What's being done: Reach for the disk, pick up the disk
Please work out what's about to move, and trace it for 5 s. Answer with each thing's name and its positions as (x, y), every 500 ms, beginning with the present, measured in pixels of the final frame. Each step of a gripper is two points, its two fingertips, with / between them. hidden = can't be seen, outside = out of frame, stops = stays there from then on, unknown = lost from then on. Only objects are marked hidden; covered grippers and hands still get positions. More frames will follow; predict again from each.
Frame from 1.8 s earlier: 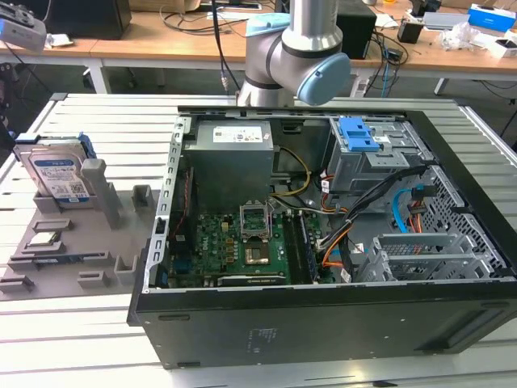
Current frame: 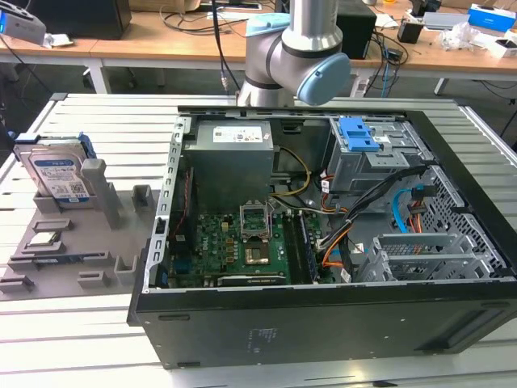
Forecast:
black robot gripper: (10, 150)/(15, 143) (9, 150)/(15, 142) (9, 150)/(15, 142) (9, 151)/(15, 143) (9, 153)/(15, 143) (6, 155)/(16, 140) (3, 159)/(17, 137) (0, 162)/(18, 135) (0, 161)/(19, 134) (1, 160)/(21, 132) (4, 157)/(24, 130)

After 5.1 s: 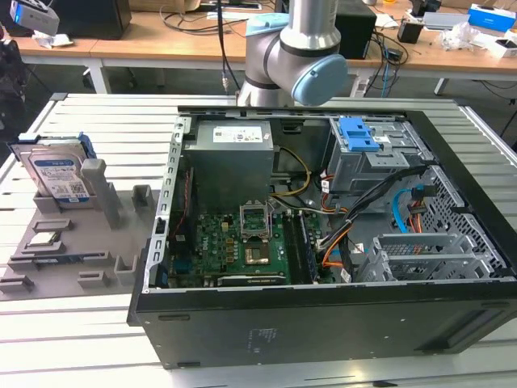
black robot gripper: (4, 156)/(24, 129) (4, 155)/(25, 128) (6, 155)/(27, 130) (9, 153)/(29, 132) (13, 150)/(31, 134) (16, 150)/(33, 136) (19, 151)/(36, 138) (21, 153)/(38, 140) (24, 156)/(40, 142) (28, 159)/(42, 145) (33, 163)/(46, 147)

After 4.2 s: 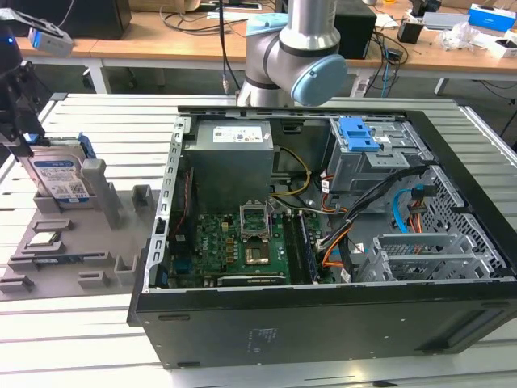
black robot gripper: (25, 157)/(40, 143) (30, 161)/(44, 146) (35, 165)/(47, 148) (40, 169)/(50, 151) (41, 171)/(51, 153) (44, 171)/(52, 157) (45, 170)/(50, 160) stops

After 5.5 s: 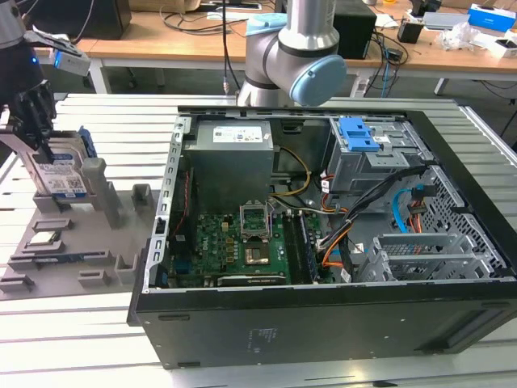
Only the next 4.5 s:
hard disk in blue caddy: (60, 166) (59, 163) (57, 160) (56, 156) (53, 151) (51, 145) (49, 140) (46, 132) (44, 126) (42, 120)
black robot gripper: (44, 163)/(48, 154) (43, 160)/(48, 151) (42, 156)/(47, 147) (40, 151)/(45, 142) (38, 144)/(43, 136) (35, 138)/(40, 130) (33, 132)/(37, 124) (29, 123)/(34, 115) (26, 116)/(31, 108) (24, 109)/(28, 102)

